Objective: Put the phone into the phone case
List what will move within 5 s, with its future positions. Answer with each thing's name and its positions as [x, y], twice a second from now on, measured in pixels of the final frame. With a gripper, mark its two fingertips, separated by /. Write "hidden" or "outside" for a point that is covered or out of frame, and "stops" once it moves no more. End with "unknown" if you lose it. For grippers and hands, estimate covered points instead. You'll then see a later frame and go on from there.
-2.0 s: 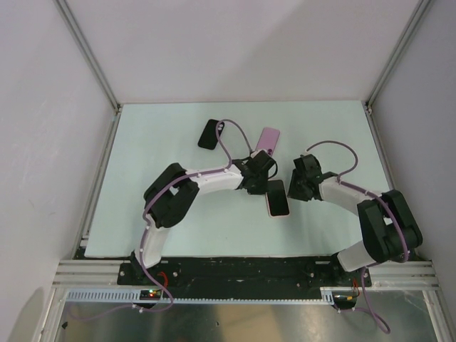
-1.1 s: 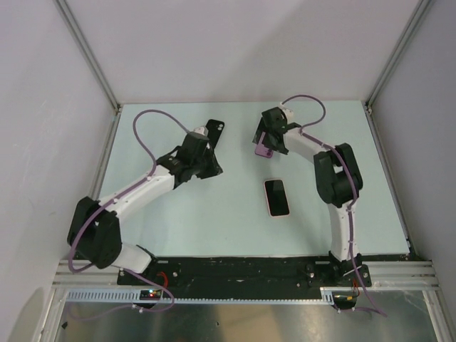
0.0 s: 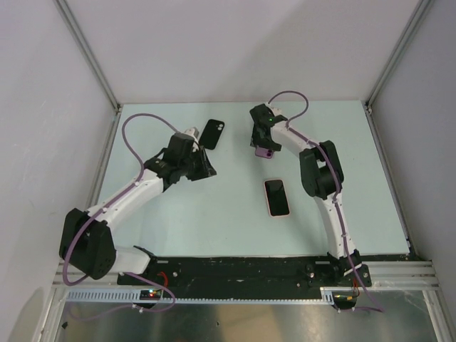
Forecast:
purple phone: [267, 143] [249, 162] [231, 181] [227, 185] [222, 190] hidden [214, 169] [237, 172] [231, 203] [228, 202] [231, 205]
robot's left gripper: [210, 174]/[215, 172] [204, 179]/[215, 171] [213, 180]/[222, 172] [221, 172]/[222, 172] [220, 173]/[220, 173] [215, 179]/[215, 179] [201, 182]/[218, 172] [210, 144]/[224, 145] [225, 164]/[233, 172] [231, 192]/[235, 198] [236, 199]/[236, 199]
robot's right gripper: [258, 148]/[274, 151] [234, 176]/[249, 175] [224, 187]/[238, 186] [223, 188]/[236, 187] [220, 202]/[238, 191] [222, 197]/[228, 192] [230, 189]/[231, 188] [246, 176]/[247, 175] [241, 206]/[242, 205] stops

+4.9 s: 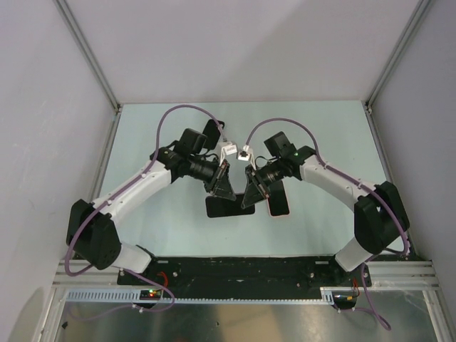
purple phone: [230, 205] [234, 205] [226, 167] [217, 156] [220, 156] [225, 153] [238, 151] [258, 150] [266, 156] stops
robot's left gripper: [235, 198]/[236, 198] [239, 197]/[239, 197] [223, 159]/[223, 159] [209, 150]/[209, 150] [214, 151]/[214, 151] [219, 149]/[219, 149] [221, 153]/[222, 143] [199, 124]/[207, 120] [192, 140]/[201, 139] [194, 140]/[200, 140] [198, 143]/[198, 143]
robot's right gripper: [241, 205]/[241, 204] [244, 183]/[249, 176] [256, 167]/[266, 172] [231, 163]/[238, 170] [224, 164]/[225, 168] [223, 167]/[224, 169] [229, 162]/[229, 162] [253, 162]/[254, 162] [262, 172]/[262, 172] stops

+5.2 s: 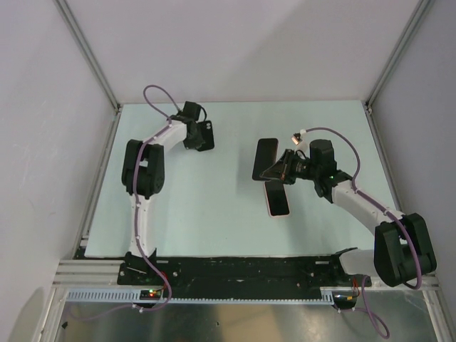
purple phone: [265, 160] [254, 167] [236, 177] [215, 182] [213, 190] [213, 190] [216, 190] stops
black phone case: [204, 136] [207, 172] [214, 194] [212, 194] [212, 194] [213, 194] [216, 193] [218, 192] stops
robot's left gripper: [197, 148]/[197, 148] [207, 204]/[207, 204] [205, 205]/[215, 197] [189, 189]/[192, 186] [195, 195]/[196, 195] [200, 196]/[200, 196] [203, 192]/[203, 192] stops
robot's right gripper: [261, 175]/[262, 175] [254, 183]/[255, 183] [237, 191]/[237, 191] [220, 198]/[220, 198] [219, 204]/[219, 204] [217, 204]/[217, 204] [215, 204]/[225, 202] [224, 195]/[233, 193] [228, 192]/[231, 191] [227, 195]/[229, 194] [232, 194]/[237, 192]

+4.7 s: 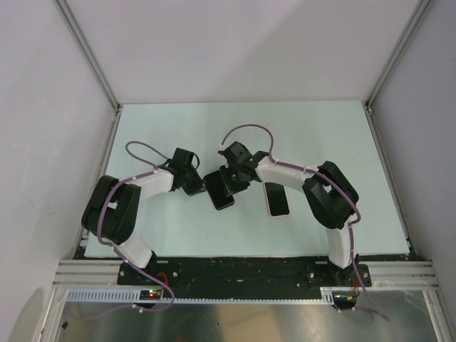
purple phone: [219, 190] [219, 190] [219, 190] [219, 190] [219, 190] [219, 190] [219, 190] [222, 190] [223, 189] [222, 185] [220, 181]
black phone case: [219, 191] [219, 191] [219, 191] [219, 190] [219, 190] [219, 190] [219, 190] [222, 191] [223, 190] [222, 185] [220, 182]
robot's left gripper: [205, 189]/[205, 189] [206, 189]/[206, 189] [206, 189]/[206, 189] [207, 189]/[207, 189] [207, 188]/[207, 188] [205, 192]/[205, 192] [217, 212]/[217, 212] [222, 214]/[222, 214] [218, 210]/[218, 210] [206, 196]/[206, 196] [203, 196]/[203, 196]
robot's right gripper: [227, 194]/[232, 193] [231, 193]/[236, 192] [229, 195]/[233, 194] [231, 196]/[231, 195] [231, 196]/[232, 195] [224, 162]/[228, 161] [209, 162]/[212, 162] [210, 170]/[212, 170] [229, 171]/[231, 171] [239, 183]/[240, 183] [240, 157]/[241, 158]

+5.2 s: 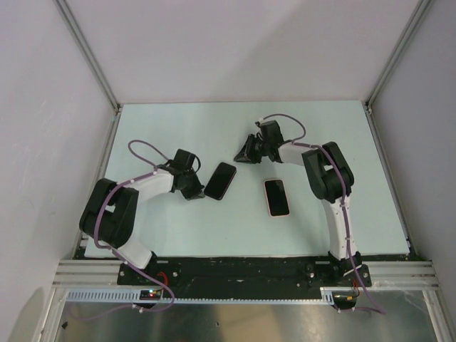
purple phone: [220, 181] [223, 183] [225, 190] [227, 194] stops
black phone case: [220, 182] [223, 184] [225, 190] [227, 194] stops
robot's right gripper: [236, 159]/[237, 160] [232, 164]/[233, 165] [243, 180]/[244, 180] [247, 187]/[252, 188] [246, 191]/[251, 191] [244, 191]/[247, 191] stops

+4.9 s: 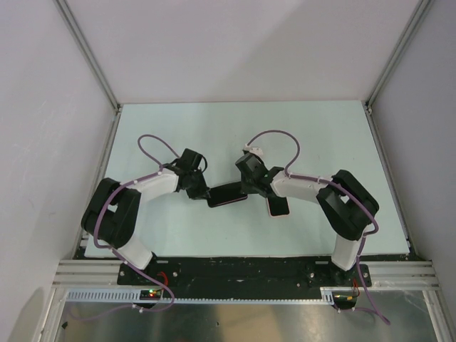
robot's left gripper: [209, 197]/[210, 197] [208, 198]/[211, 196] [207, 198]/[213, 196] [208, 199]/[213, 197] [208, 199]/[212, 197] [208, 199]/[212, 197] [208, 199]/[212, 197] [208, 199]/[212, 197] [208, 195]/[214, 193] [219, 205]/[223, 204] [224, 209]/[227, 208]
robot's right gripper: [244, 192]/[245, 192] [240, 190]/[246, 190] [242, 193]/[250, 193] [246, 194]/[249, 194] [247, 194]/[247, 194] [247, 196]/[247, 196] [247, 196]/[247, 196] [247, 195]/[247, 195] [245, 174]/[246, 174] [232, 168]/[232, 168] [234, 179]/[234, 179]

